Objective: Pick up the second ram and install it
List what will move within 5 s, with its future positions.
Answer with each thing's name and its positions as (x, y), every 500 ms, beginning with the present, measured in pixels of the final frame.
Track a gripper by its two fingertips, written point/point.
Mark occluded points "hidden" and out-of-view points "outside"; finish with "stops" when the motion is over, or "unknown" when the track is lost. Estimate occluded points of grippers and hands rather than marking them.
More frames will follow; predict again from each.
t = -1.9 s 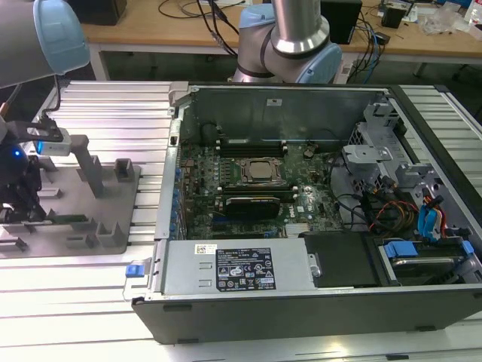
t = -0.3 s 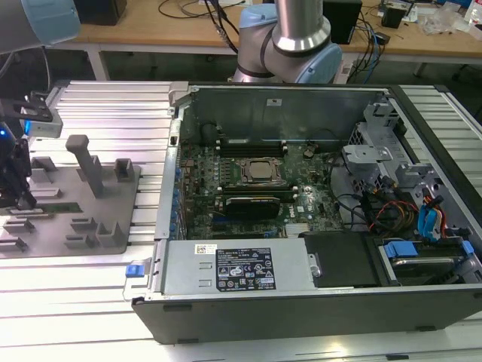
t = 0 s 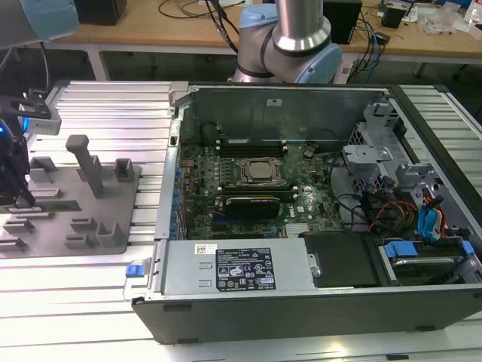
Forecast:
green RAM stick: (35, 207) (30, 201) (27, 198) (24, 195) (22, 192) (18, 188) (15, 185) (12, 180) (8, 175) (6, 172) (3, 168)
gripper: (23, 218)/(23, 218) (19, 214)/(19, 214) (17, 210)/(17, 210) (14, 206)/(14, 206) (11, 202)/(11, 202) (8, 200)/(8, 200) (6, 196)/(6, 196) (3, 193)/(3, 193) outside outside outside

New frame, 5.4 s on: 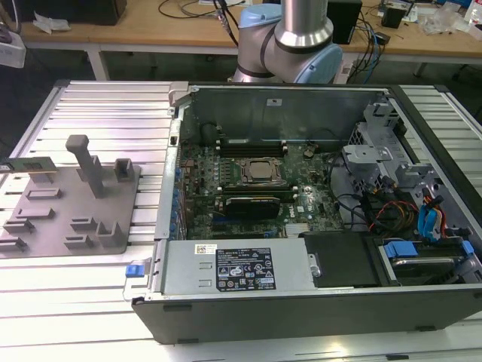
green RAM stick: (1, 165) (0, 158) (0, 153) (0, 148) (0, 142) (0, 134) (0, 128) (0, 125) (0, 124) stops

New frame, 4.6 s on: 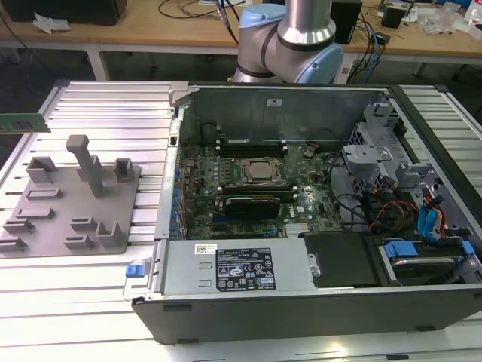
green RAM stick: (0, 124) (5, 124) (10, 124) (14, 124) (26, 124) (39, 124) (49, 124) (62, 124) (77, 124) (91, 124) (105, 124)
gripper: outside outside outside (3, 134)/(3, 134) (17, 134)/(17, 134) (31, 134)/(31, 134) (41, 134)/(41, 134) (53, 134)/(53, 134) (68, 134)/(68, 134) (84, 133)/(84, 133) (93, 133)/(93, 133)

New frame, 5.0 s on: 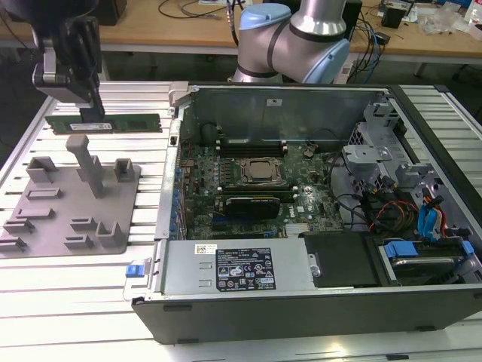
green RAM stick: (105, 124) (112, 124) (121, 124) (134, 124) (148, 124) (162, 124) (175, 124) (187, 124) (202, 125) (218, 125) (233, 125)
gripper: (93, 133)/(93, 133) (103, 133)/(103, 133) (111, 133)/(111, 133) (124, 133)/(124, 133) (141, 133)/(141, 133) (151, 133)/(151, 133) (167, 133)/(167, 133) (180, 133)/(180, 133) (194, 133)/(194, 133) (209, 133)/(209, 133) (226, 133)/(226, 133)

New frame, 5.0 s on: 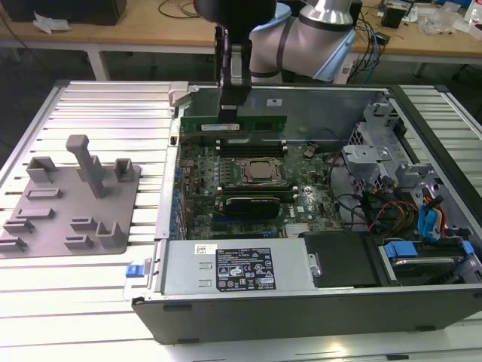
green RAM stick: (233, 125) (241, 128) (248, 131) (254, 133) (260, 136) (267, 140) (268, 142) (267, 144) (266, 146) stops
gripper: (226, 133)/(226, 133) (236, 136)/(236, 136) (240, 138)/(240, 138) (245, 140)/(245, 140) (252, 142)/(252, 142) (260, 146)/(260, 146) (262, 149)/(262, 149) (260, 152)/(260, 152) (259, 154)/(259, 154) stops

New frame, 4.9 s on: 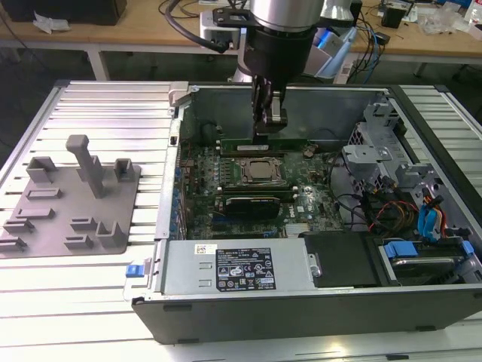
green RAM stick: (263, 146) (261, 150) (260, 153) (260, 155) (260, 156) (259, 156) (259, 157) (259, 159) (259, 161) (258, 164) (258, 167)
gripper: (256, 153)/(256, 153) (254, 155)/(254, 155) (253, 160)/(253, 160) (252, 162)/(252, 162) (252, 163)/(252, 163) (252, 163)/(252, 163) (252, 163)/(252, 163) (252, 166)/(252, 166) (251, 170)/(251, 170) (251, 172)/(251, 172) (251, 176)/(251, 176)

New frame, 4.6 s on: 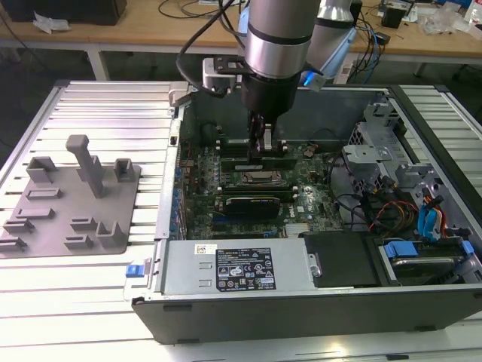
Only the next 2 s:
green RAM stick: (258, 164) (258, 167) (258, 170) (257, 172) (257, 175)

